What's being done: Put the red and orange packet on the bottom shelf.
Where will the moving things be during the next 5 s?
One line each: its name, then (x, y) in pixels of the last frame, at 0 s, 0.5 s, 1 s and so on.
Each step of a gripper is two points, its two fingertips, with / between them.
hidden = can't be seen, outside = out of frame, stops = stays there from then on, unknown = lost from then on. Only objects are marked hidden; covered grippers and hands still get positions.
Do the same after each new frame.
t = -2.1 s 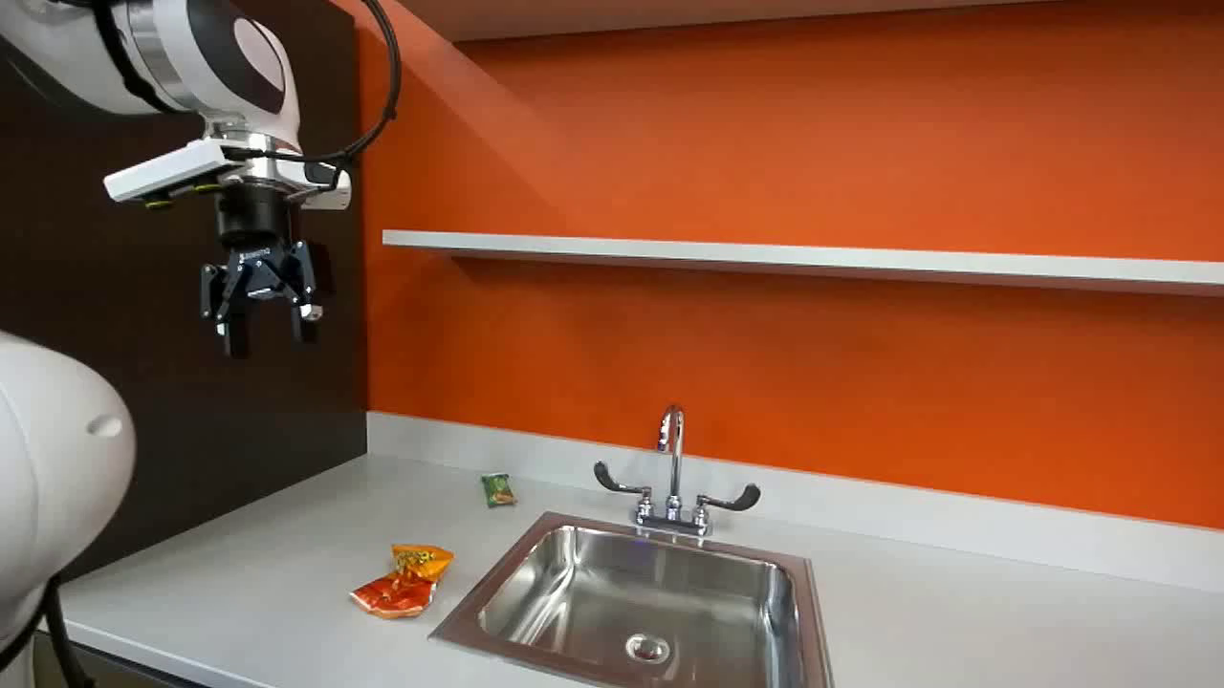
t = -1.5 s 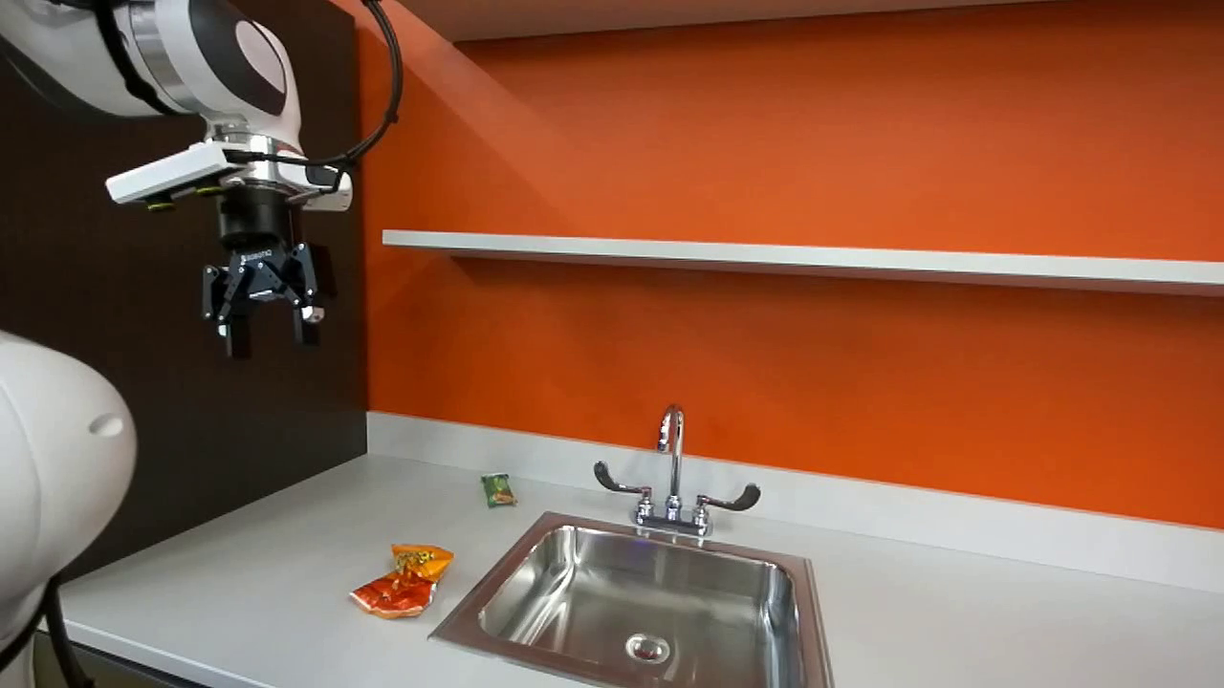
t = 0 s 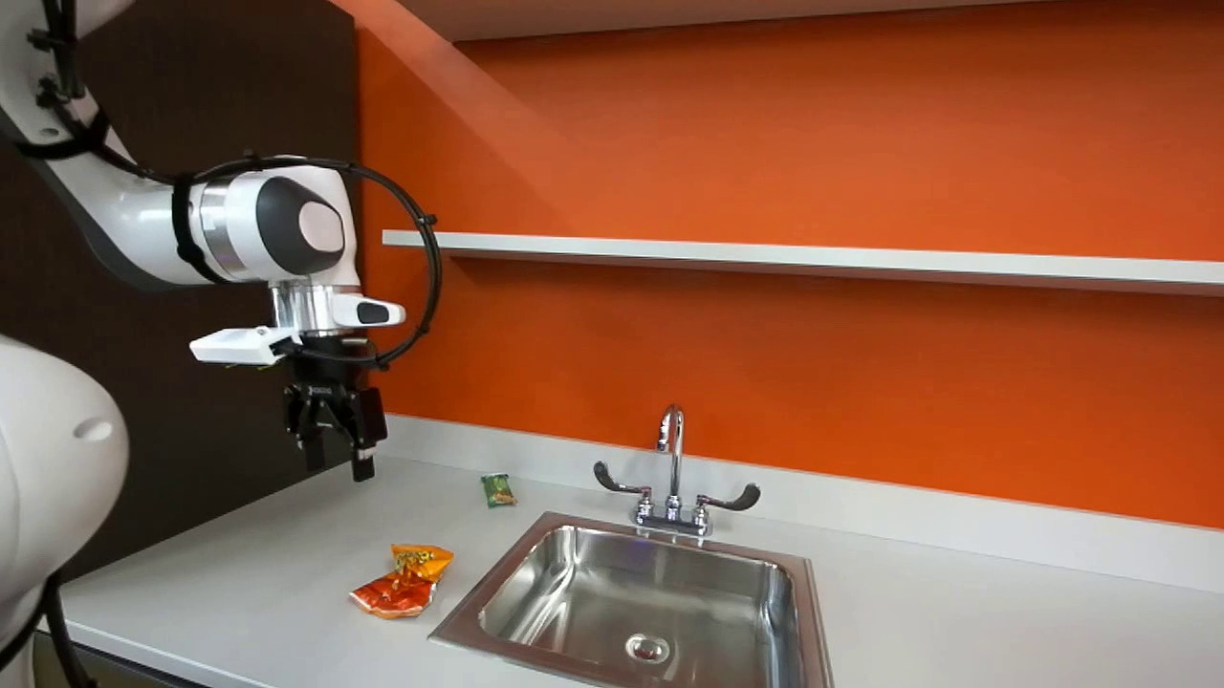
red and orange packet: (404, 583) (404, 583) (404, 583) (404, 583) (404, 583) (406, 583) (412, 582) (417, 580) (410, 560) (394, 511) (372, 434)
gripper: (367, 477)/(318, 469) (385, 517)/(337, 508) (402, 555)/(352, 545) (413, 567)/(364, 559) (423, 578)/(374, 570) (434, 582)/(388, 575) (424, 587)/(405, 583) (420, 581)/(418, 581) (417, 568)/(416, 568) (395, 516)/(394, 516) (369, 439)/(368, 440)

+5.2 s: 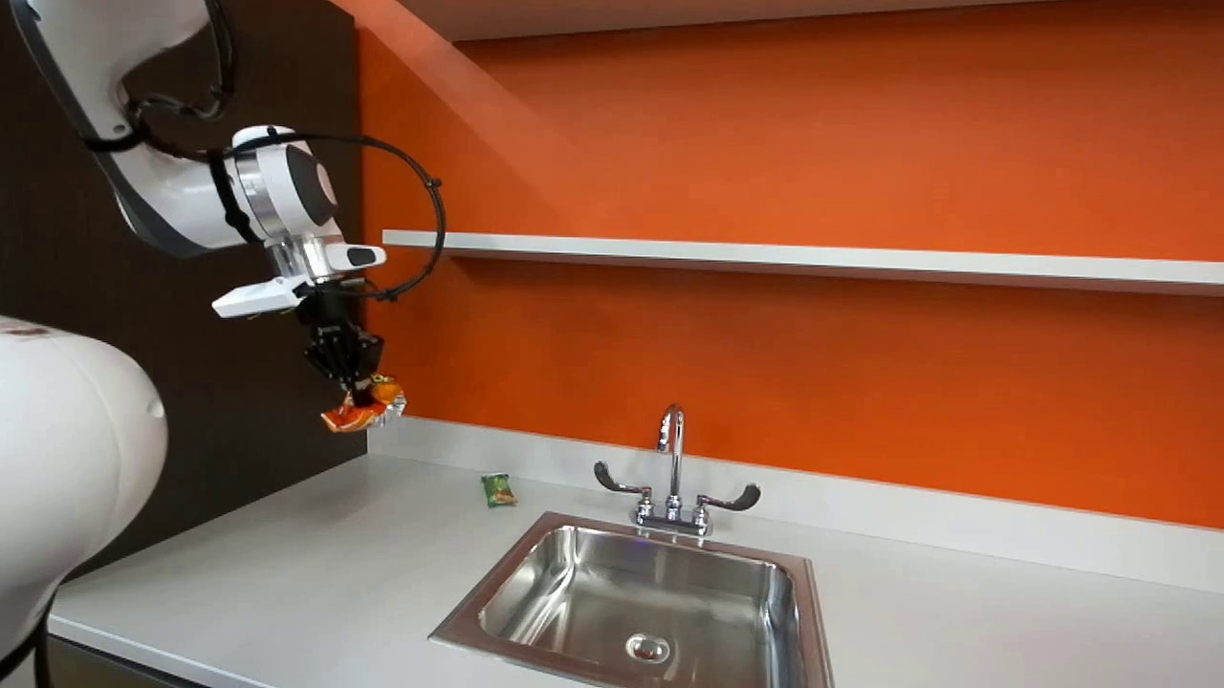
red and orange packet: (363, 403) (376, 311) (392, 243) (417, 198) (453, 196) (480, 206) (495, 213) (499, 218) stops
gripper: (366, 403)/(365, 403) (376, 312)/(375, 312) (392, 241)/(391, 241) (415, 193)/(414, 193) (454, 193)/(453, 193) (486, 210)/(485, 211) (498, 214)/(492, 216) (505, 203)/(480, 211) (501, 188)/(469, 200) (477, 160)/(444, 175) (431, 156)/(397, 176)

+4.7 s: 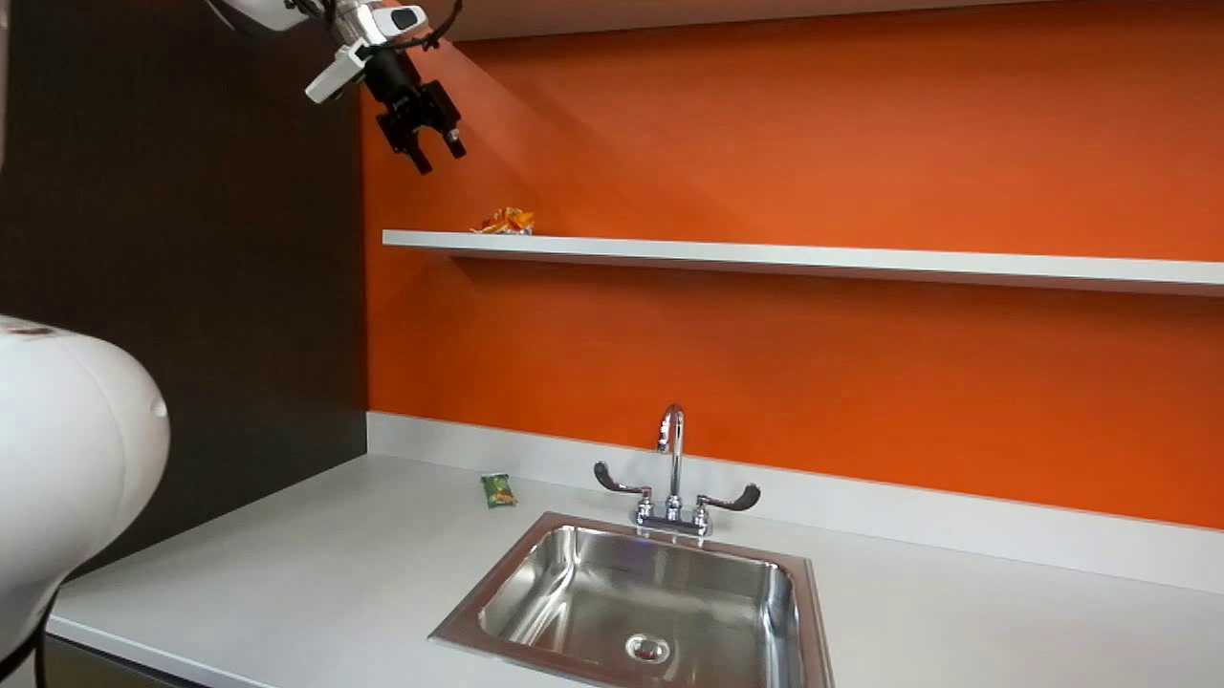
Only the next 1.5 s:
gripper: (463, 155)/(430, 171) (415, 163)/(380, 185) (366, 218)/(322, 240) (358, 304)/(298, 323)

